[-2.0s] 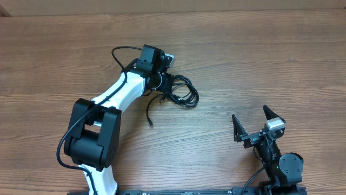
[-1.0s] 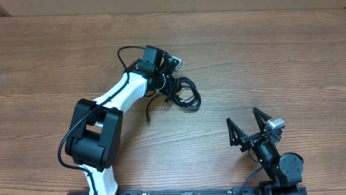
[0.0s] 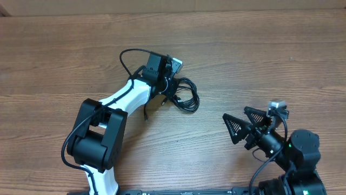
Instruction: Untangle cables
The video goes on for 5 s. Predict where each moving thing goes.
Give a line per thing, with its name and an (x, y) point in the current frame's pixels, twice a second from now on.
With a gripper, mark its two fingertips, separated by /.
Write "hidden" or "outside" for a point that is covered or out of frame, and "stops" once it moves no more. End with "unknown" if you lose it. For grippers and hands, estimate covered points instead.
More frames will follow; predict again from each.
robot's left gripper: (174, 84)/(174, 84) (180, 84)/(180, 84) (183, 85)/(183, 85) (184, 86)/(184, 86) (183, 87)/(183, 87) (183, 87)/(183, 87) (182, 87)/(182, 87) (182, 87)/(182, 87) (182, 87)/(182, 87) (185, 88)/(185, 88) (185, 88)/(185, 88)
robot's right gripper: (224, 116)/(243, 109) (224, 114)/(230, 114) (216, 119)/(219, 122) (211, 125)/(215, 129) (208, 121)/(218, 132) (207, 117)/(216, 131) (190, 116)/(202, 127) (184, 114)/(198, 125) (182, 113)/(196, 123) (180, 111)/(193, 120) (197, 98)/(202, 105)

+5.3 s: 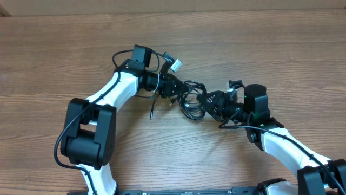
black cable bundle: (187, 100) (195, 105) (203, 107) (202, 108) (193, 113) (195, 114) (197, 114) stops
robot's left gripper: (189, 89)/(189, 89) (199, 95)/(199, 95) (205, 98)/(205, 98) (185, 84)/(187, 85) (175, 81)/(178, 83) (183, 86)/(185, 89) (198, 96)/(200, 100) (200, 100)/(202, 103) (198, 104)/(200, 108) (199, 106)/(201, 111) (202, 109)/(202, 109)
robot's right gripper: (198, 98)/(203, 105) (202, 92)/(205, 100) (205, 95)/(205, 95) (201, 99)/(201, 99) (194, 111)/(194, 111) (194, 115)/(194, 115) (197, 113)/(197, 113) stops

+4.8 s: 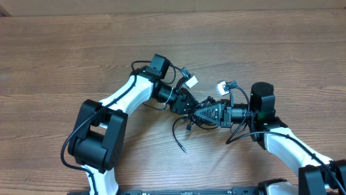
black cable bundle: (199, 116) (196, 115) (192, 112) (187, 111) (183, 111) (195, 122) (195, 124) (195, 123) (196, 122) stops
robot's left gripper: (200, 107)/(202, 111) (201, 107)/(201, 107) (175, 88)/(175, 88) (148, 83)/(148, 83) (134, 85)/(134, 85) (152, 83)/(158, 83) (186, 97)/(190, 104) (192, 104)/(195, 113) (196, 108)/(199, 117) (198, 110)/(199, 120) (200, 110)/(200, 119)
robot's right gripper: (197, 113)/(197, 113) (197, 113)/(197, 113) (197, 113)/(197, 113) (198, 113)/(198, 113) (198, 113)/(198, 113) (198, 118)/(198, 118) (198, 121)/(198, 121) (198, 118)/(198, 118) (197, 117)/(197, 117) stops

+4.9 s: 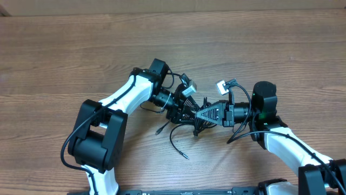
black cable bundle: (197, 119) (196, 120) (197, 120) (195, 119) (183, 110) (180, 108) (181, 110) (182, 111) stops
robot's left gripper: (200, 110)/(199, 121) (203, 109)/(201, 117) (206, 113)/(205, 120) (206, 115)/(206, 115) (184, 96)/(184, 96) (177, 91)/(177, 91) (182, 95)/(182, 95) (174, 89)/(174, 89) (132, 89)/(146, 87) (159, 91)/(172, 92) (179, 108)/(182, 109)
robot's right gripper: (197, 115)/(197, 115) (197, 115)/(197, 115) (196, 115)/(196, 115) (196, 114)/(196, 114) (196, 111)/(196, 111) (200, 110)/(200, 110) (208, 112)/(208, 112) (210, 111)/(210, 111) stops

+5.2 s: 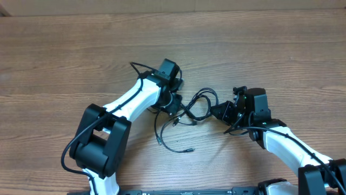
robot's left gripper: (170, 108)/(170, 108) (138, 99)/(138, 99) (141, 98)/(154, 97) (142, 104)/(157, 102) (151, 107)/(163, 104) (148, 92)/(162, 88) (148, 96)/(164, 93) (147, 98)/(163, 95) (150, 99)/(167, 97) (151, 100)/(168, 98) (151, 102)/(168, 100)
robot's right gripper: (211, 110)/(211, 110) (207, 110)/(214, 115) (207, 110)/(224, 124) (204, 107)/(223, 119) stops

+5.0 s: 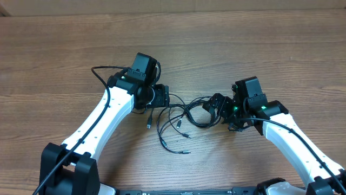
robot's left gripper: (151, 102)/(168, 100) (151, 102)/(168, 100) (151, 102)/(168, 100) (151, 102)/(168, 100) (151, 102)/(168, 100) (152, 101)/(169, 99) (157, 85)/(174, 83) (151, 77)/(169, 77) (153, 76)/(159, 76) (156, 76)/(156, 76) (156, 76)/(156, 76)
robot's right gripper: (204, 107)/(224, 119) (204, 107)/(224, 119) (204, 107)/(224, 119) (204, 107)/(224, 119) (204, 107)/(224, 119) (204, 107)/(224, 119) (204, 107)/(224, 119) (204, 107)/(224, 119) (204, 107)/(224, 119) (201, 90)/(216, 104) (190, 94)/(206, 107)

